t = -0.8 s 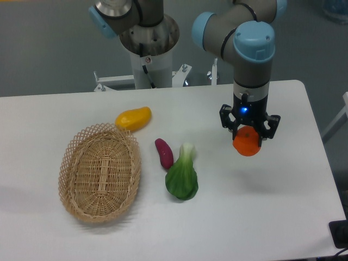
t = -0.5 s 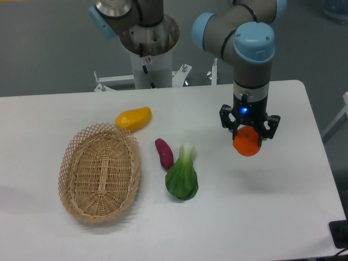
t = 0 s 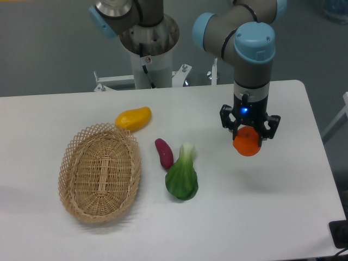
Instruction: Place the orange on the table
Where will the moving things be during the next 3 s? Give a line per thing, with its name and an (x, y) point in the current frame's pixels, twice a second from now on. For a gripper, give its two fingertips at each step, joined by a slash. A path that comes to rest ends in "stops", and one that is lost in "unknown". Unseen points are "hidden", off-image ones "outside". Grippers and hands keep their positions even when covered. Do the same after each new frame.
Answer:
orange fruit: (247, 141) (245, 154) (240, 184) (233, 193) (226, 202) (227, 203) (228, 204)
gripper: (258, 144)/(237, 139) (253, 156)/(233, 151) (251, 185)/(232, 184) (240, 201)/(221, 201) (235, 201)/(216, 202) (245, 199)/(215, 200) (248, 198)/(217, 199)

